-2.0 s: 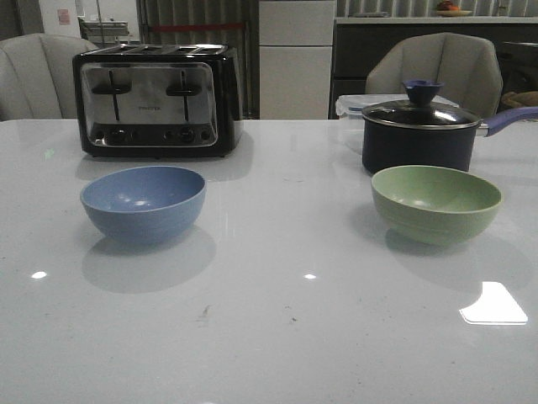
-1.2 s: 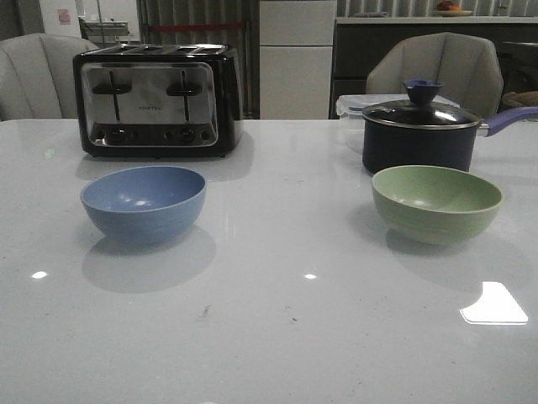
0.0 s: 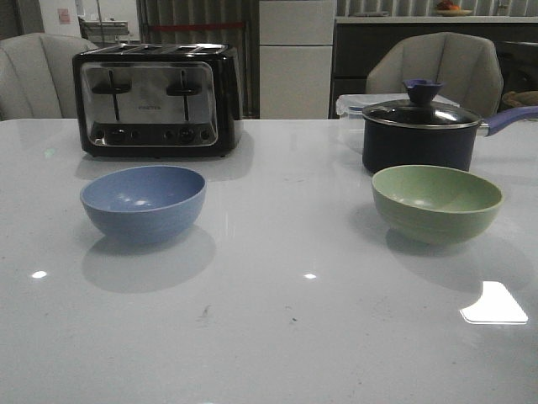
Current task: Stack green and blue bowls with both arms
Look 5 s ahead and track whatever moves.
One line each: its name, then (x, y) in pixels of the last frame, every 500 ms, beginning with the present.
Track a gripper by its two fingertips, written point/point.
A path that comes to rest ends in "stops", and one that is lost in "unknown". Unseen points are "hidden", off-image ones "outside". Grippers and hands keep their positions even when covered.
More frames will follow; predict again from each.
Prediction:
green bowl: (436, 205) (436, 205) (436, 205) (428, 200) (390, 180) (287, 234) (268, 267) stops
robot's left gripper: outside outside outside outside outside outside outside outside outside outside (46, 160)/(97, 167)
robot's right gripper: outside outside (493, 179)/outside (479, 208)/(509, 214) (465, 178)/(481, 180) (322, 207)/(337, 205) (308, 249)/(326, 243) (327, 128)/(361, 122) (486, 103)/(523, 92) outside outside

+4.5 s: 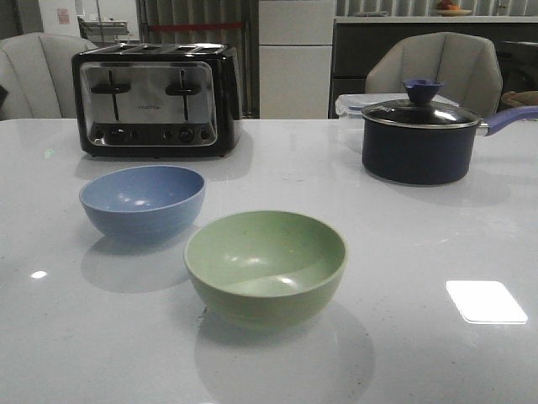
blue bowl: (143, 205) (143, 205) (143, 205) (144, 203) (190, 213) (237, 223) (265, 236) (266, 249) stops
robot's left gripper: outside (43, 157)/(95, 164) (86, 199)/(120, 204) (99, 197)/(109, 199) (92, 86)/(103, 86) (196, 150)/(207, 151) (212, 225)/(223, 227) (202, 210)/(237, 216) (98, 61)/(136, 64) outside outside

